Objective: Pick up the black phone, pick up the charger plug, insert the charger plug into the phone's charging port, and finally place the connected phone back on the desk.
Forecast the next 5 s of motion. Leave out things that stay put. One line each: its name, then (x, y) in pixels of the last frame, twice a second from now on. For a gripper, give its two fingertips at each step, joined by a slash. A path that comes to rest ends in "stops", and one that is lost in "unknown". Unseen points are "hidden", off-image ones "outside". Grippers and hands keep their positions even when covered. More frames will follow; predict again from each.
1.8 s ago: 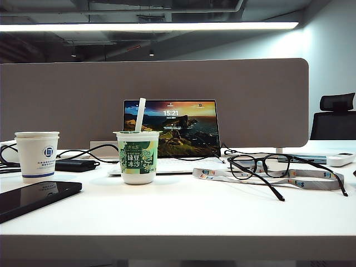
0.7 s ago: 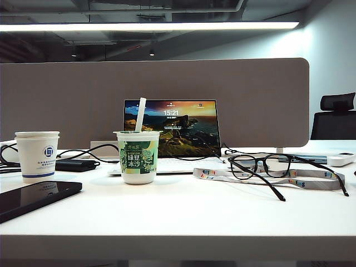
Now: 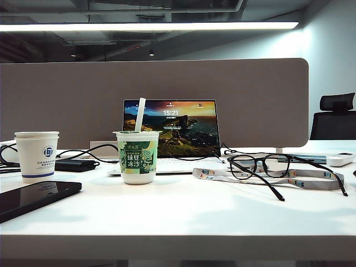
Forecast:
black phone: (27, 200) (27, 200) (27, 200) (27, 200) (27, 200) (27, 200) (35, 202) (42, 203) (47, 204) stops
robot's left gripper: outside (13, 29)/(14, 28) (18, 83)/(19, 83) (17, 142)/(24, 140) outside/(32, 167) (3, 199)/(35, 188) (21, 202)/(51, 184) (27, 203)/(57, 184) (31, 203)/(60, 184) stops
robot's right gripper: outside outside (160, 13)/(162, 14) (141, 17)/(143, 18) (117, 93)/(119, 94) (134, 122)/(136, 123) (132, 133)/(134, 133) (110, 166)/(112, 166) (30, 169)/(32, 170) (5, 203)/(8, 203) (2, 219)/(5, 219)

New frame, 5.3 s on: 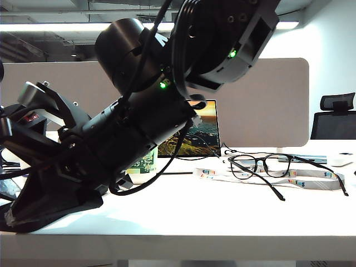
black phone: (48, 205) (48, 205) (47, 206) (47, 206) (46, 206) (48, 205) (52, 202) (56, 201) (57, 200) (61, 202) (63, 201)
robot's left gripper: (32, 204)/(61, 183) (32, 205)/(61, 183) (32, 205)/(61, 183) (32, 205)/(61, 184) (32, 205)/(61, 183) (32, 205)/(61, 183) (32, 205)/(61, 183) (34, 202)/(63, 183) (45, 202)/(73, 182) (54, 205)/(81, 180) (56, 204)/(82, 179)
robot's right gripper: (3, 221)/(6, 221) (6, 227)/(9, 227) (10, 222)/(12, 222) outside/(1, 229) (4, 244)/(7, 245) (4, 239)/(7, 239) (19, 228)/(22, 229) (97, 180)/(98, 180) (103, 202)/(105, 203) (100, 203)/(102, 203) (98, 204)/(100, 204)

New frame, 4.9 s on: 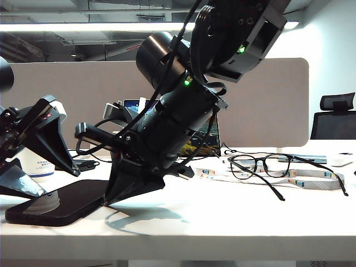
black phone: (63, 202) (60, 194) (60, 193) (61, 192) (66, 185) (75, 169) (77, 113) (78, 45) (83, 0) hidden hidden
robot's left gripper: (56, 204)/(82, 179) (70, 212)/(95, 180) (73, 211)/(93, 187) (75, 207)/(83, 199) (81, 199)/(83, 197) (88, 183)/(90, 181) (90, 128)/(92, 126) (85, 59)/(86, 57) outside outside outside
robot's right gripper: (98, 204)/(100, 204) (92, 202)/(94, 202) (92, 202)/(94, 203) (93, 204)/(95, 204) (97, 203)/(99, 203) (138, 148)/(140, 149) (168, 76)/(170, 77) outside outside outside outside

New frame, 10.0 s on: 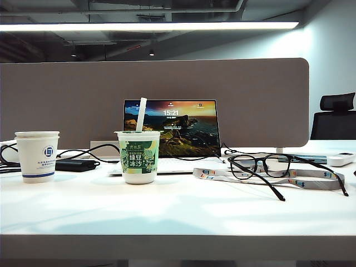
black phone: hidden hidden hidden hidden hidden hidden hidden (133, 12) (127, 26) (120, 39) (121, 40)
robot's left gripper: outside outside outside outside outside outside outside outside (111, 7)/(110, 4) (107, 16)/(106, 14) (107, 16)/(106, 14)
robot's right gripper: outside outside outside outside outside outside outside outside outside/(159, 5) (133, 6)/(151, 38) (138, 42)/(143, 49)

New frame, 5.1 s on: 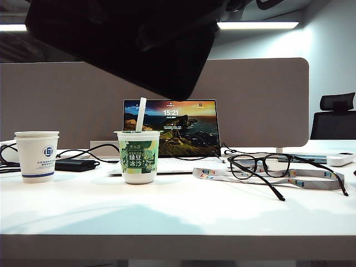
black phone: (121, 40) (130, 32) (138, 26) hidden hidden hidden hidden hidden hidden hidden hidden
robot's left gripper: (107, 16)/(106, 14) (117, 13)/outside outside outside outside outside outside outside outside outside outside
robot's right gripper: (140, 46)/(144, 51) (143, 51)/(145, 54) (166, 0)/(168, 3) outside outside outside outside outside outside outside outside

